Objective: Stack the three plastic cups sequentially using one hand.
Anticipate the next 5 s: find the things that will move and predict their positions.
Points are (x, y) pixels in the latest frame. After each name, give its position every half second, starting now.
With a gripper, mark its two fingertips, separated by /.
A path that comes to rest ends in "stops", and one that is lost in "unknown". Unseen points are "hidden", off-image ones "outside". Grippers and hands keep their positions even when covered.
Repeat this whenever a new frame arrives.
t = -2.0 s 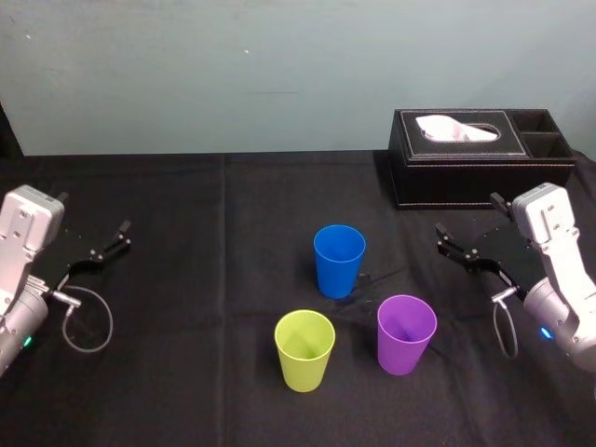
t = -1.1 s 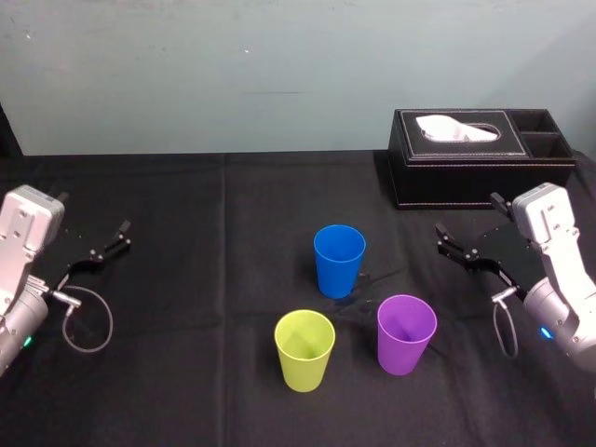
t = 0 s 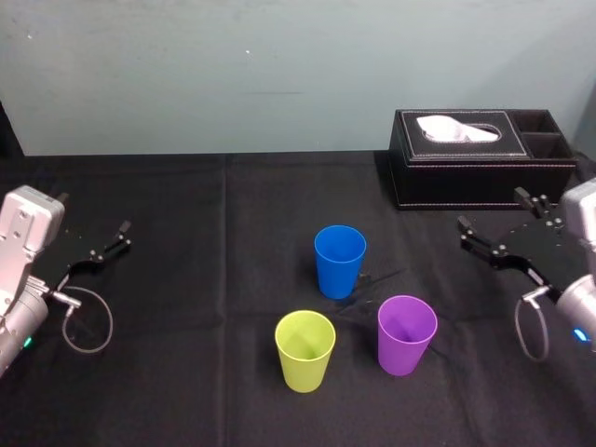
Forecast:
robot's right gripper: (460, 214)/(512, 189) (464, 249)/(510, 211) (465, 292)/(498, 243) (467, 325)/(488, 270) (449, 358)/(461, 301) (428, 376)/(437, 322) (419, 359)/(432, 312) (408, 362)/(421, 313) (380, 363)/(397, 312) (367, 355)/(387, 305) (370, 348)/(384, 312)

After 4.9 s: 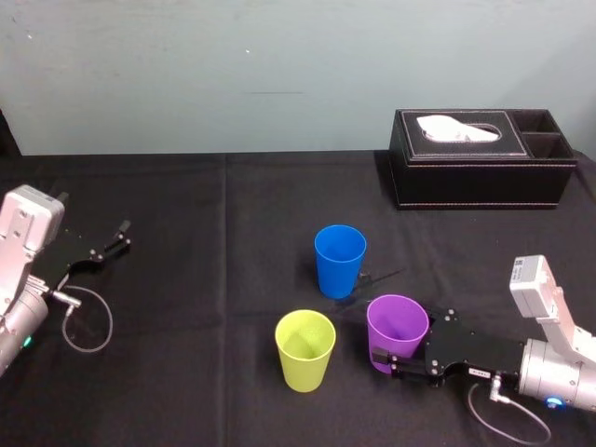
purple plastic cup: (396, 332) (400, 325) (405, 317) (406, 273) (386, 226) (356, 216) (337, 210) (337, 210) (339, 211) (340, 216) (340, 224)
robot's right gripper: (370, 349)/(384, 312) (371, 349)/(384, 313) (377, 331)/(393, 296) (376, 286)/(396, 251) (356, 239)/(378, 207) (322, 224)/(343, 192) (308, 223)/(329, 193) (312, 220)/(333, 191) (314, 222)/(334, 194) (314, 226)/(335, 198) (314, 233)/(334, 205)

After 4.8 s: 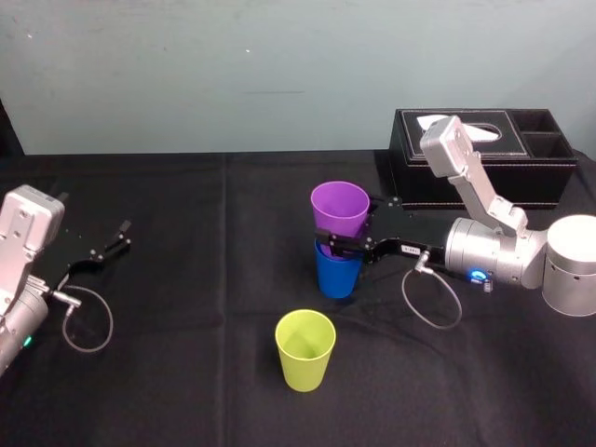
purple plastic cup: (340, 220) (339, 231) (339, 241) (340, 249) stops
robot's right gripper: (314, 230)/(334, 202) (315, 234)/(335, 206) (312, 239)/(339, 201) (312, 239)/(340, 200) (340, 257)/(364, 213) (387, 305)/(406, 255) (388, 353)/(401, 297) (360, 372)/(371, 316) (335, 378)/(346, 321) (315, 377)/(325, 319) (296, 375)/(305, 319)

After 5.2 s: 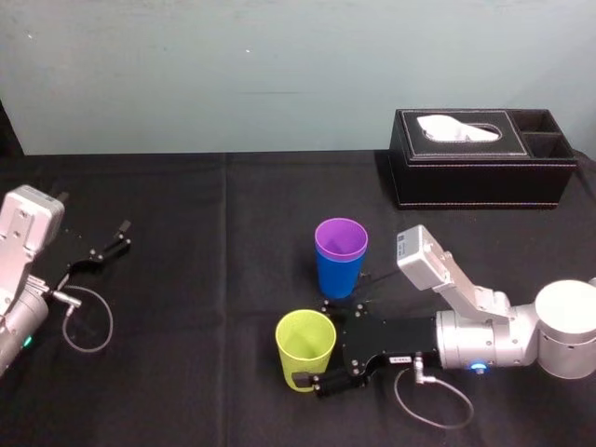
lime green plastic cup: (304, 349) (304, 350) (304, 351) (320, 313) (335, 274) (347, 237) (345, 213) (343, 205) stops
robot's right gripper: (289, 376)/(298, 319) (289, 370)/(296, 324) (289, 367)/(296, 326) (297, 352)/(305, 309) (323, 293)/(337, 251) (326, 250)/(346, 212) (323, 222)/(344, 187) (321, 213)/(341, 182) stops

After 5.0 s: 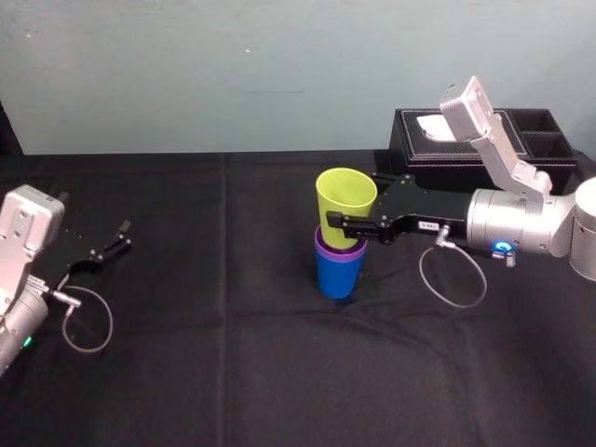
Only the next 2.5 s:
lime green plastic cup: (345, 207) (342, 212) (343, 213) (341, 240) (341, 247) (341, 247)
robot's right gripper: (324, 213)/(343, 184) (323, 219)/(341, 191) (322, 221)/(340, 192) (320, 226)/(345, 187) (338, 215)/(365, 175) (395, 193)/(431, 162)

